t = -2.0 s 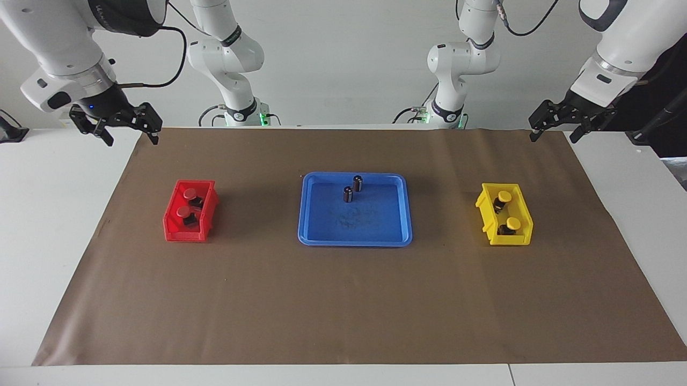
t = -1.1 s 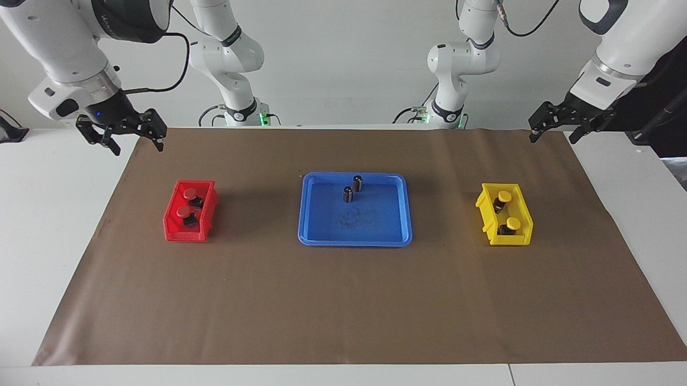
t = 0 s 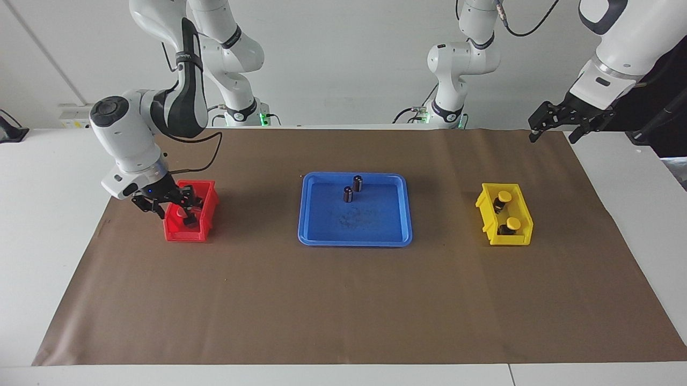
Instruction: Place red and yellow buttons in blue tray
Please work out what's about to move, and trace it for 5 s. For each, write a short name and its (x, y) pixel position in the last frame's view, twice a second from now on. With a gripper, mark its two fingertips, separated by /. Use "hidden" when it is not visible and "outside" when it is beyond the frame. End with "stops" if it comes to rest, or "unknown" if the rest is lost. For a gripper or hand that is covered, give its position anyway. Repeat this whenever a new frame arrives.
red push button: (187, 217) (187, 217) (187, 217) (187, 217) (189, 215) (201, 211) (266, 211) (350, 224) stops
robot's left gripper: (535, 140)/(572, 140) (535, 140)/(572, 140) (535, 140)/(572, 140) (534, 140)/(571, 140) (534, 140)/(570, 140) (530, 156)/(566, 156) (519, 196)/(542, 195) (517, 218)/(539, 217) (508, 224)/(529, 222) (504, 224)/(526, 222) (505, 224)/(518, 223)
robot's right gripper: (163, 217)/(187, 214) (172, 219)/(194, 216) (173, 217)/(195, 215) (176, 215)/(197, 213) (180, 214)/(193, 212) (170, 202)/(185, 200) (269, 209)/(284, 208) (344, 221)/(358, 222) (346, 220)/(359, 221) (338, 216)/(364, 218) (236, 205)/(272, 206)

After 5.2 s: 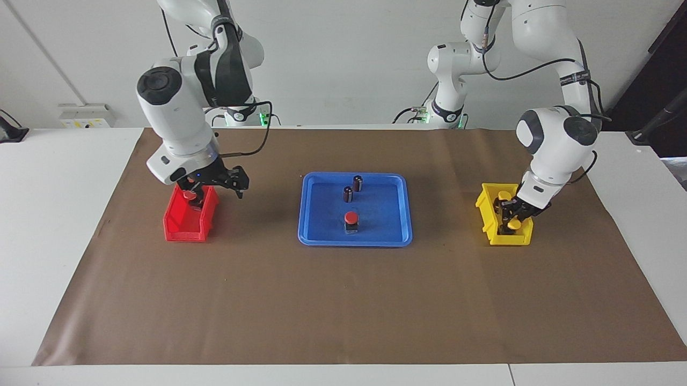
red push button: (193, 198) (193, 198) (193, 198) (193, 198) (193, 198) (209, 199) (228, 200) (266, 204) (307, 212) (316, 216) (319, 216)
yellow push button: (510, 226) (533, 201) (439, 202) (393, 206) (377, 212) stops
robot's left gripper: (506, 224)/(518, 223) (533, 194)/(547, 193) (434, 199)/(447, 196) (386, 201)/(398, 199) (370, 209)/(382, 207) (368, 212)/(382, 209) (372, 205)/(400, 198) (488, 192)/(521, 190) (518, 194)/(548, 194) (507, 198)/(529, 198) (499, 200)/(520, 199)
robot's right gripper: (204, 197)/(239, 196) (175, 195)/(205, 191) (180, 199)/(204, 195) (178, 200)/(201, 196) (182, 199)/(203, 195) (188, 198)/(203, 195) (184, 193)/(196, 190) (266, 203)/(279, 202) (309, 212)/(320, 211) (313, 213)/(327, 212) (266, 207)/(299, 209)

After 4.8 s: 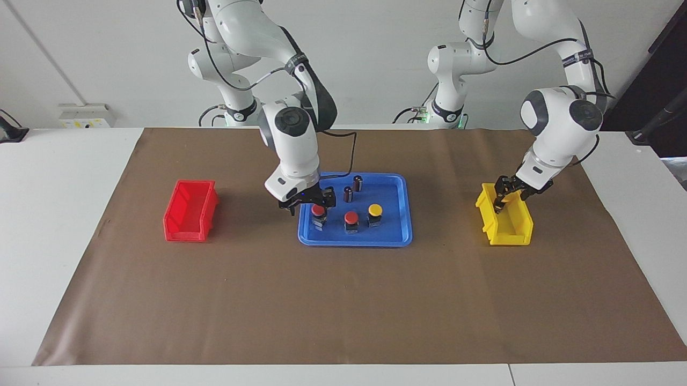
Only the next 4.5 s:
yellow push button: (501, 200) (501, 200) (501, 200) (504, 203) (504, 209) (478, 210) (422, 207) (395, 208) stops
robot's left gripper: (501, 200)/(523, 199) (498, 201)/(519, 199) (495, 200)/(516, 199) (496, 201)/(508, 200) (513, 206)/(526, 204) (461, 207)/(474, 205) (397, 201)/(409, 199) (390, 208)/(401, 205) (389, 208)/(406, 205) (398, 202)/(426, 196)
robot's right gripper: (298, 214)/(326, 213) (209, 172)/(245, 176) (115, 142)/(153, 144) (109, 138)/(148, 140) (111, 139)/(151, 140) stops

